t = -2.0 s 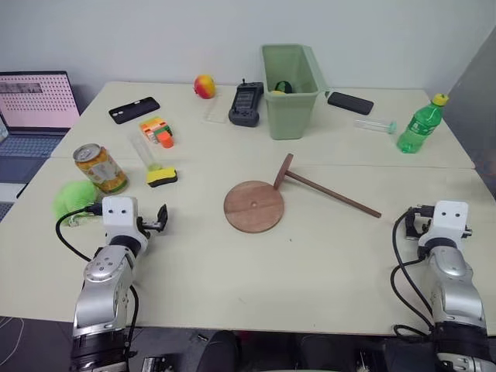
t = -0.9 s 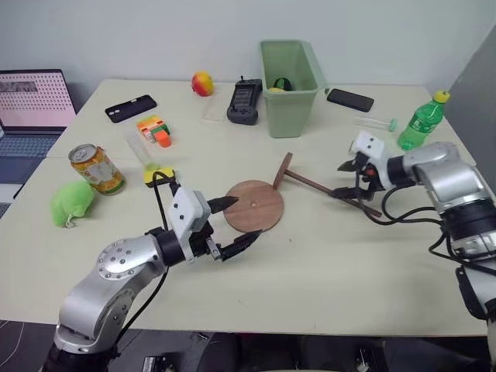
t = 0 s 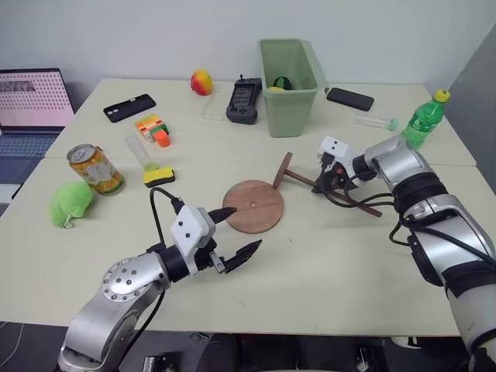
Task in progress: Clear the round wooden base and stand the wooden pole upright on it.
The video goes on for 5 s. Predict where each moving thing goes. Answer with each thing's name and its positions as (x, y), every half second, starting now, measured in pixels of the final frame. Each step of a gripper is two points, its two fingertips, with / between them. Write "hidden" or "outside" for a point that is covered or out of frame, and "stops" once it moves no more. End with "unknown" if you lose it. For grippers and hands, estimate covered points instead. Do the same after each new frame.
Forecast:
wooden pole with disc top: (316, 185) (294, 129) (248, 122) (237, 132) (236, 128) stops
left gripper: (237, 208)/(263, 239) (221, 205)/(251, 234) (194, 237)/(228, 257) (186, 242)/(222, 259) (184, 238)/(221, 255) (181, 237)/(218, 253) (182, 234)/(218, 251) stops
right gripper: (312, 191)/(315, 184) (291, 140)/(295, 134) (242, 138)/(249, 135) (231, 148)/(238, 144) (231, 142)/(238, 139) (232, 141)/(239, 138) (233, 140)/(239, 137) stops

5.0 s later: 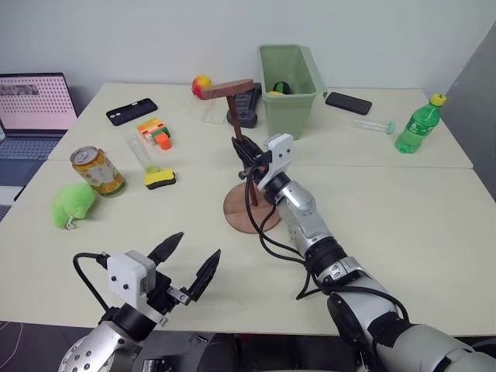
wooden pole with disc top: (236, 127) (236, 127) (233, 119) (218, 99) (222, 110) (226, 120) (229, 126) (230, 126) (239, 136) (243, 144) (252, 146)
round wooden base: (253, 207) (253, 207) (251, 208) (251, 208) (251, 208) (251, 208) (251, 208) (252, 207) (253, 212) (255, 214) (256, 217)
right gripper: (232, 137)/(239, 135) (230, 137)/(238, 135) (228, 130)/(235, 128) (212, 115)/(220, 112) (217, 125)/(225, 121) (222, 134)/(229, 131) (226, 140)/(233, 137) (227, 139)/(234, 136) (233, 152)/(241, 148) (237, 161)/(245, 157) (244, 161)/(252, 157)

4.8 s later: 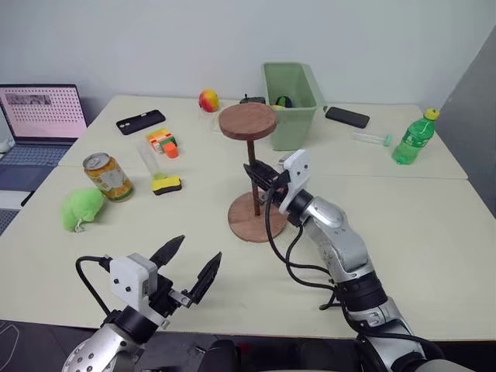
wooden pole with disc top: (250, 148) (254, 143) (255, 141) (257, 139) (264, 125) (253, 130) (249, 135) (250, 137) (252, 138) (248, 139) (245, 145)
right gripper: (243, 164)/(251, 160) (245, 157)/(253, 153) (245, 156)/(254, 153) (246, 156)/(254, 152) (254, 143)/(262, 140) (243, 147)/(251, 144) (239, 153)/(248, 149) (241, 155)/(249, 151) (242, 156)/(251, 152) (240, 157)/(248, 153) (237, 162)/(245, 158)

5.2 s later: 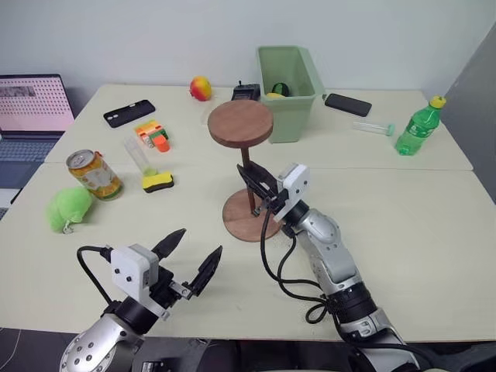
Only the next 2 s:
wooden pole with disc top: (244, 148) (245, 156) (246, 160) (250, 159) (247, 152)
right gripper: (237, 164)/(245, 160) (237, 171)/(245, 166) (238, 175)/(246, 170) (244, 206)/(256, 195) (243, 220)/(264, 198)

